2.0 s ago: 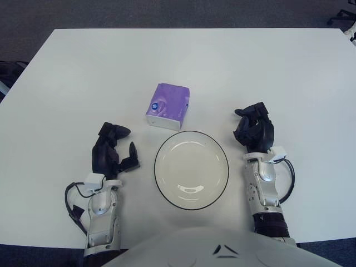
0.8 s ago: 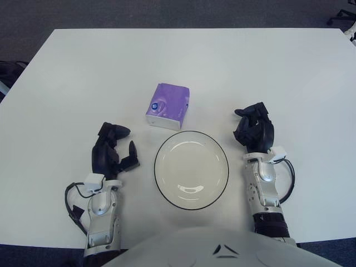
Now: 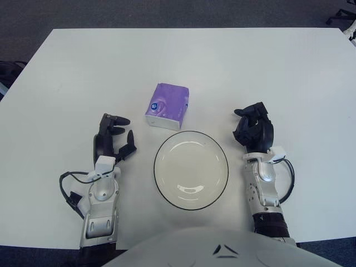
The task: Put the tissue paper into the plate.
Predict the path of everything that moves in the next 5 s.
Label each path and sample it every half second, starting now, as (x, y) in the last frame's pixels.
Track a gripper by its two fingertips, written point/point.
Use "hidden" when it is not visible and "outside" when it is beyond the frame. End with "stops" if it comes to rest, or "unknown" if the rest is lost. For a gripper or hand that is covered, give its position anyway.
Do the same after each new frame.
left gripper: (131, 130)/(130, 122) (122, 110)/(121, 104) (134, 92)/(126, 82) (138, 78)/(126, 56) (148, 73)/(140, 49) (166, 72)/(164, 56) (178, 73)/(184, 60) (164, 80)/(185, 56) (151, 88)/(186, 53) (143, 81)/(187, 50) (148, 75)/(194, 64)
right gripper: (244, 117)/(235, 111) (245, 116)/(235, 111) (244, 114)/(234, 109) (244, 113)/(235, 108) (244, 111)/(235, 106) (243, 109)/(234, 105) stops

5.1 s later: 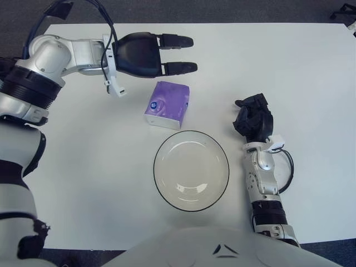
purple tissue pack: (168, 106) (168, 106) (168, 106) (168, 106) (168, 106) (169, 106) (169, 107) (170, 107) (170, 108) (173, 109) (175, 111)
left gripper: (149, 73)/(196, 67) (155, 91)/(201, 96) (158, 101)/(203, 111) (159, 104)/(203, 116) (159, 105)/(204, 115) (157, 101)/(204, 105) (155, 98)/(203, 93) (155, 98)/(203, 91) (156, 98)/(204, 95) (157, 100)/(205, 105) (159, 104)/(202, 117)
right gripper: (244, 107)/(235, 102) (247, 107)/(238, 103) (249, 108)/(241, 104) (252, 109)/(244, 105) (255, 110)/(247, 107) (260, 113)/(251, 110) (265, 117)/(256, 114) (268, 119)/(258, 117) (271, 120)/(259, 118) stops

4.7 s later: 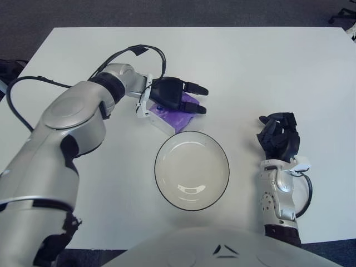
purple tissue pack: (174, 110) (175, 112) (175, 112) (174, 112) (173, 110) (168, 103) (164, 97) (167, 93) stops
left gripper: (158, 102)/(206, 111) (160, 105)/(199, 121) (161, 106)/(199, 120) (162, 106)/(199, 119) (161, 105)/(197, 115) (156, 101)/(188, 99) (152, 97)/(180, 85) (154, 89)/(174, 78) (154, 83)/(167, 73) (154, 81)/(165, 72) (156, 81)/(165, 73)

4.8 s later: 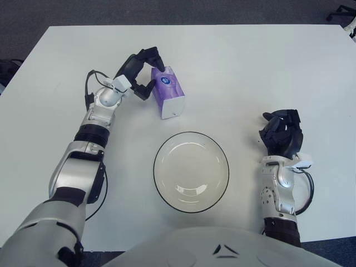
purple tissue pack: (167, 92) (168, 92) (168, 93) (170, 94) (173, 96) (174, 97) stops
left gripper: (155, 80)/(164, 71) (158, 82)/(169, 77) (161, 84)/(176, 83) (164, 89)/(198, 78) (168, 95)/(212, 80) (168, 99)/(213, 87) (164, 100)/(211, 85) (160, 100)/(207, 80) (157, 102)/(202, 78) (158, 110)/(200, 85) (162, 115)/(200, 90)

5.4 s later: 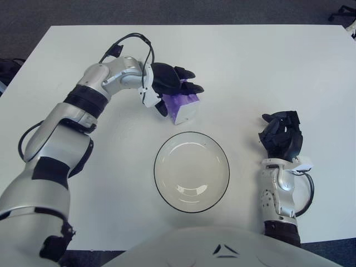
purple tissue pack: (179, 98) (185, 99) (189, 98) (189, 98) (187, 96) (181, 91) (175, 85) (174, 77) (183, 72) (192, 81) (192, 110)
left gripper: (166, 116)/(203, 90) (176, 117)/(211, 90) (182, 113)/(207, 96) (182, 109)/(207, 96) (180, 105)/(204, 94) (174, 99)/(196, 84) (169, 93)/(188, 74) (167, 85)/(185, 62) (175, 83)/(194, 57) (182, 91)/(206, 67) (180, 116)/(210, 100)

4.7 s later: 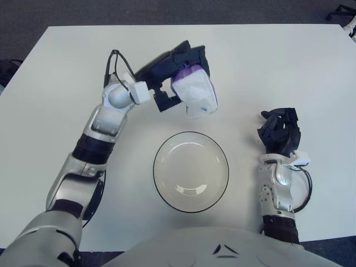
purple tissue pack: (194, 89) (192, 125) (190, 153) (191, 155) (191, 151) (210, 162) stops
left gripper: (183, 98)/(209, 76) (178, 127)/(210, 116) (175, 151)/(211, 149) (176, 151)/(212, 154) (172, 149)/(212, 144) (183, 161)/(238, 125) (181, 163)/(239, 121) (177, 153)/(229, 107) (169, 111)/(189, 88) (156, 92)/(160, 83) (145, 95)/(146, 89)

